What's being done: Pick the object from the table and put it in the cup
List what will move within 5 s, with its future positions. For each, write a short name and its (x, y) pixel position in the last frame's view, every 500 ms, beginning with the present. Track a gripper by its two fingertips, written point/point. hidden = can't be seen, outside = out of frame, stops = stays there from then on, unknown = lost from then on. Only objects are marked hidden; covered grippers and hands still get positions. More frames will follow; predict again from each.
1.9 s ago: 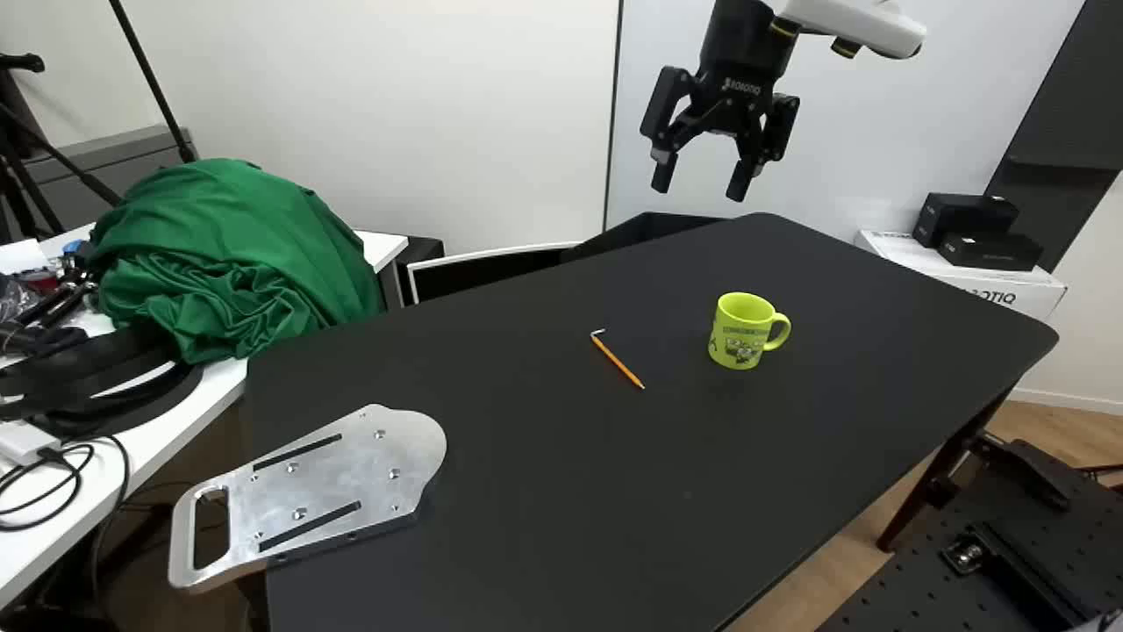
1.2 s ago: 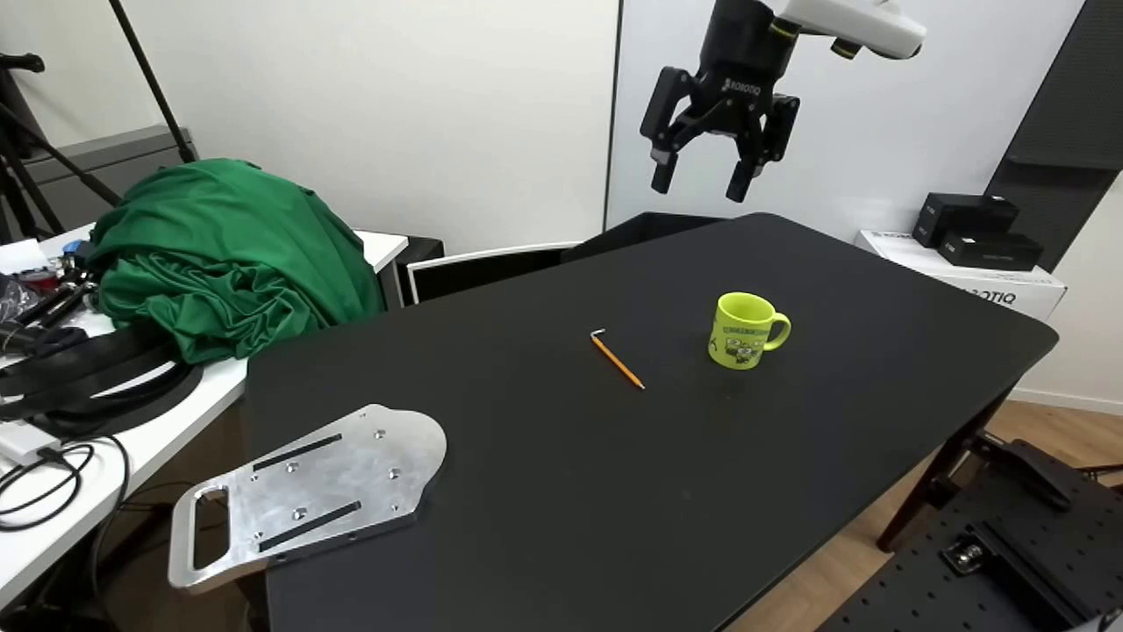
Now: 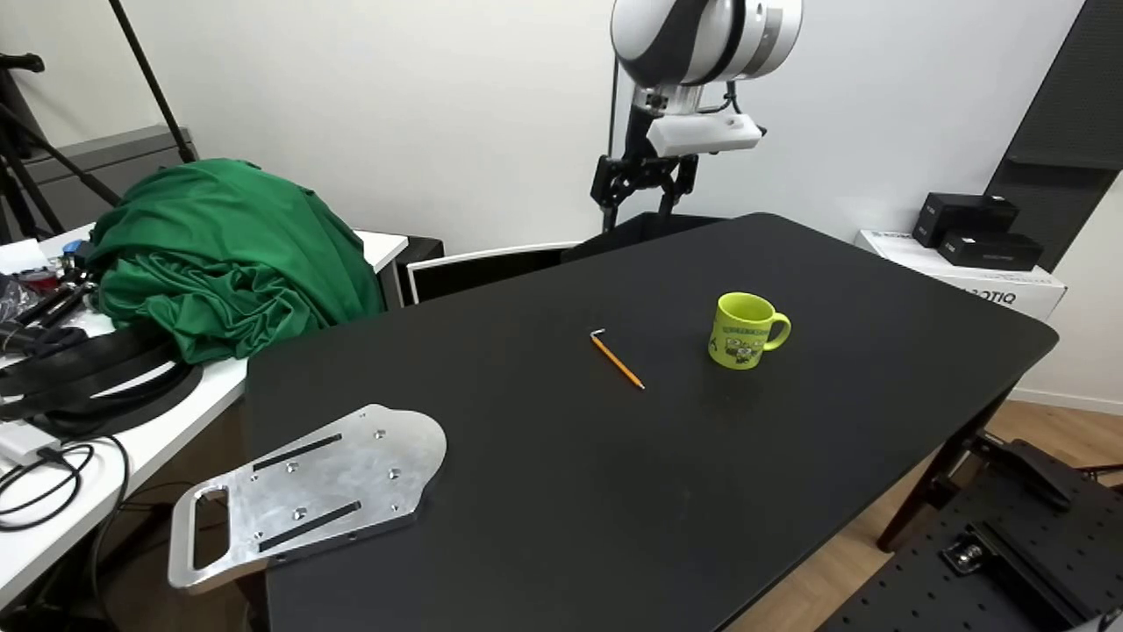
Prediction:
gripper: (660, 219)/(610, 227) (612, 267)/(564, 278) (613, 303)/(561, 309) (627, 315)/(574, 321) (639, 316)/(589, 325) (626, 313)/(580, 322) (610, 314)/(564, 320) (610, 314)/(564, 320) (610, 315)/(564, 321) (612, 328)/(566, 335) (611, 343)/(571, 349)

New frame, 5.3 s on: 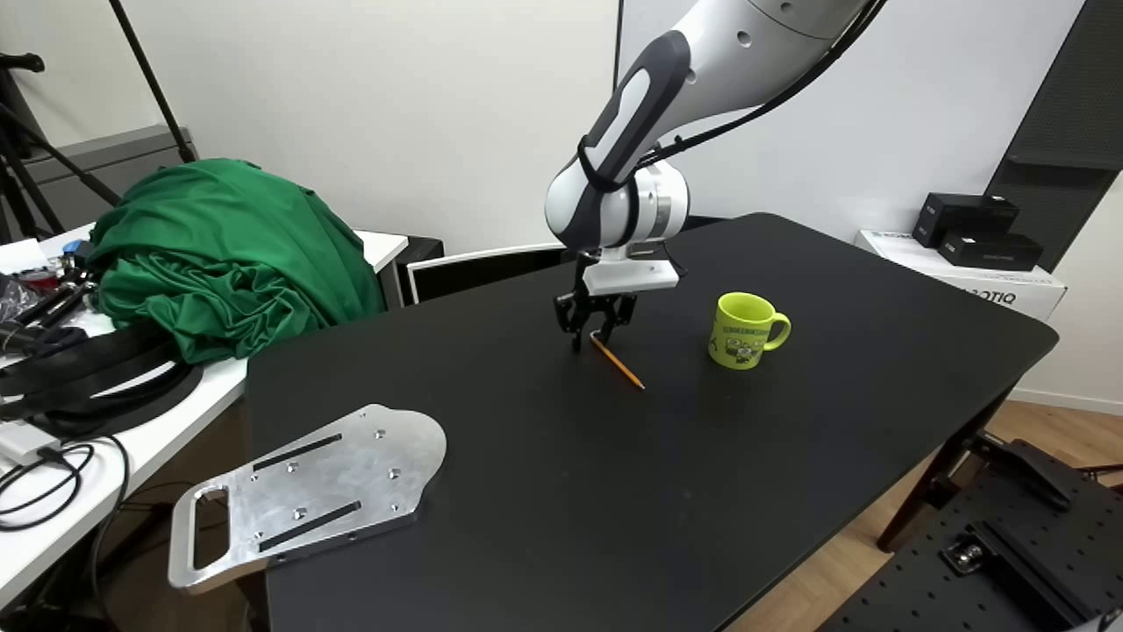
orange hex key: (616, 358) (602, 365) (602, 361) (602, 360) (602, 360) (602, 360) (602, 360) (602, 355) (605, 333) (607, 311) (626, 285)
gripper: (602, 343)/(577, 347) (588, 342)/(582, 343) (590, 334)/(584, 334) (610, 296)/(603, 296) (637, 300)/(607, 302) (633, 318)/(584, 322) (625, 341)/(577, 347) (612, 353)/(588, 357) (602, 350)/(598, 350) (607, 330)/(602, 330) (623, 273)/(618, 271)

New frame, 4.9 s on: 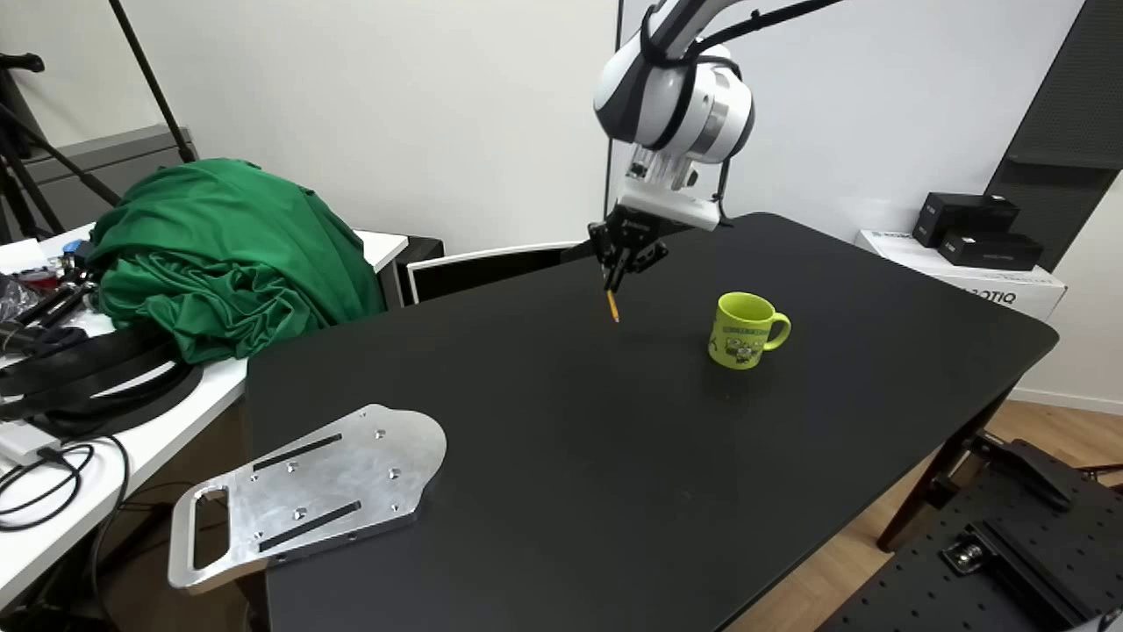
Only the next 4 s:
orange hex key: (609, 295) (672, 257) (708, 259) (731, 281) (739, 294) (740, 303) (742, 313) stops
gripper: (612, 289)/(608, 288) (670, 248)/(665, 245) (727, 254)/(722, 250) (743, 277)/(739, 273) (738, 292)/(734, 288) (742, 301)/(738, 297) (750, 312)/(744, 306) (758, 313)/(730, 288) (746, 277)/(706, 239)

